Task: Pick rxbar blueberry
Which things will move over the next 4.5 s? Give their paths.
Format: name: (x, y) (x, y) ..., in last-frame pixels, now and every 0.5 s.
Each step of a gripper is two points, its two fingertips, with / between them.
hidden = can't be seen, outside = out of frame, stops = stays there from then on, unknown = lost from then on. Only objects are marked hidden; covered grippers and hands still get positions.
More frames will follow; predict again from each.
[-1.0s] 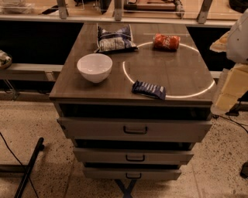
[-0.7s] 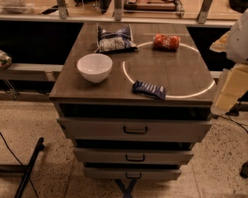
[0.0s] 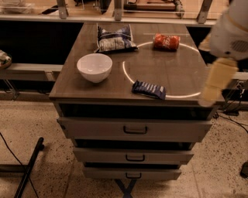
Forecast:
blue rxbar blueberry bar: (149, 90) (149, 90) (149, 90) (149, 90) (149, 90) (149, 90) (149, 90) (148, 91) (148, 92) (149, 71)
robot gripper: (205, 104)/(200, 48) (183, 108)/(182, 55) (161, 112)/(164, 62) (146, 113)/(153, 70) (149, 106)/(153, 78) (150, 103)/(153, 82) (150, 101)/(154, 83) (151, 99)/(153, 87) (151, 98)/(153, 88) (153, 78)/(156, 67)

